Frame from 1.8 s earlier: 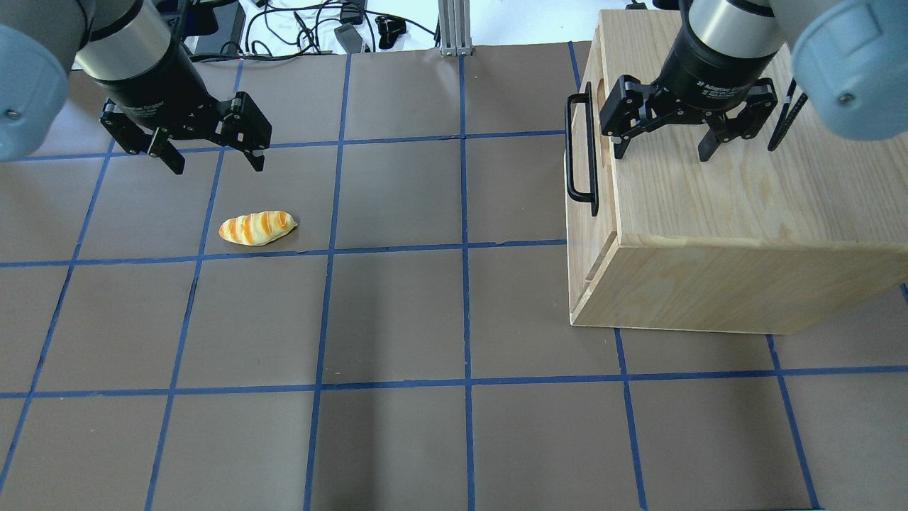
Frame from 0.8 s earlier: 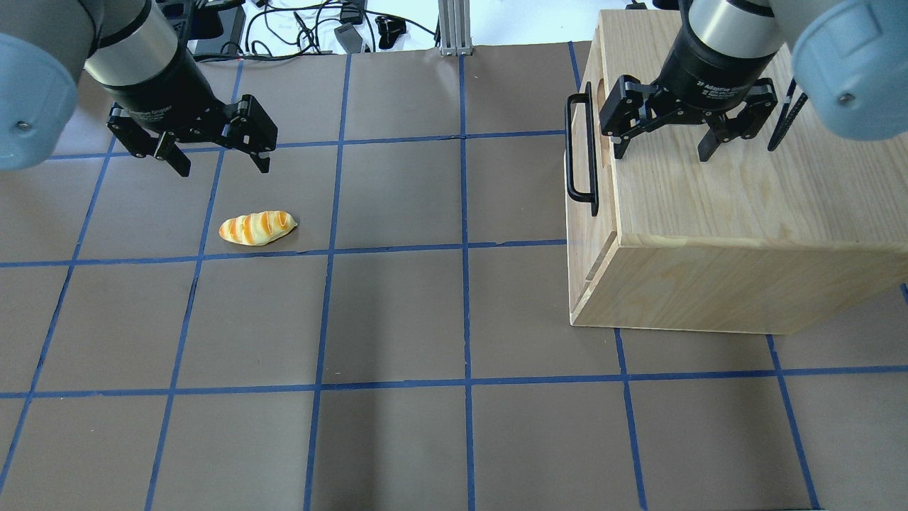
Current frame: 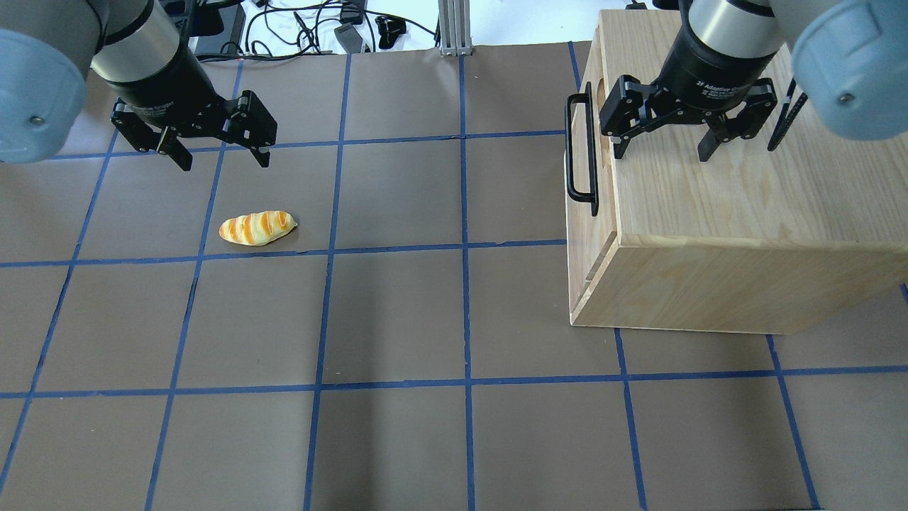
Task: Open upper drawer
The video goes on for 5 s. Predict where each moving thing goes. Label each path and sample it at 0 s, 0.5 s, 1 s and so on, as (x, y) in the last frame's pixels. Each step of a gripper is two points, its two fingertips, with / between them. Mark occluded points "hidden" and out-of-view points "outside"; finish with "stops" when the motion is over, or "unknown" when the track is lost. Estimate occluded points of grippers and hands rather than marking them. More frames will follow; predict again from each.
robot's left gripper: (193, 165)/(264, 161) (238, 153)/(304, 147) (338, 149)/(402, 141) (417, 151)/(481, 138) (465, 158)/(529, 141) (488, 162)/(550, 144) (505, 168)/(568, 149) (513, 169)/(575, 151) (515, 173)/(576, 154) stops

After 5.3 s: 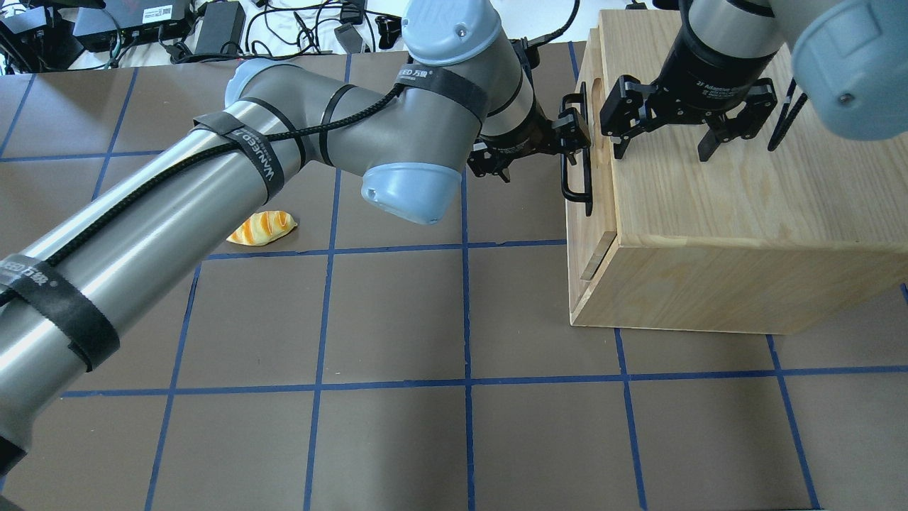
wooden drawer with black handle: (691, 159) (684, 159) (678, 158) (671, 158) (661, 157) (639, 156) (621, 156) (602, 155) (587, 155) (573, 155) (559, 154)
robot's left gripper: (510, 176)/(569, 160) (504, 171)/(564, 157) (497, 168)/(556, 155) (490, 160)/(550, 147) (477, 151)/(537, 139) (458, 143)/(516, 131) (438, 137)/(496, 127) (426, 133)/(484, 124) (407, 130)/(464, 121) (394, 124)/(451, 117) (383, 119)/(439, 112)

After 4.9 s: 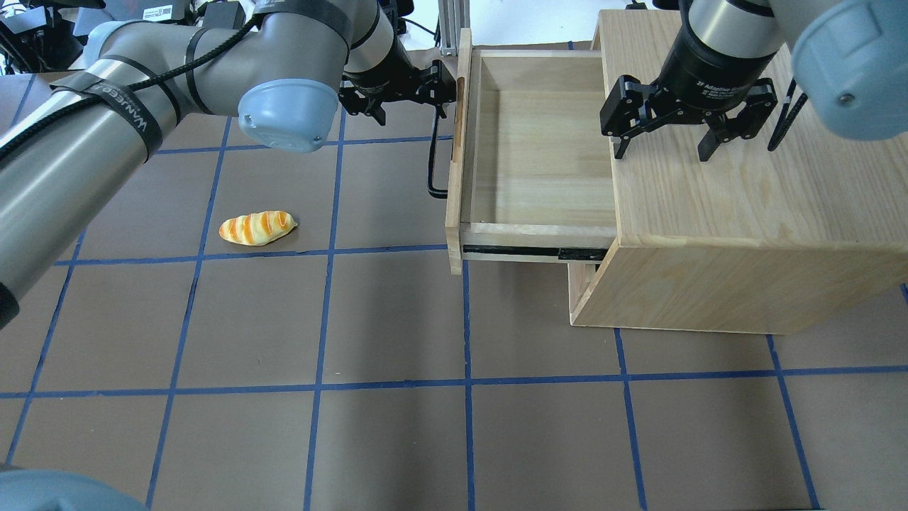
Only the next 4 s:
wooden drawer with black handle: (562, 155) (549, 153) stops
robot's left gripper: (386, 119)/(441, 112) (374, 117)/(429, 112) (368, 117)/(423, 111) (360, 109)/(419, 99) (313, 89)/(376, 80) (212, 86)/(277, 85) (183, 130)/(252, 134) stops

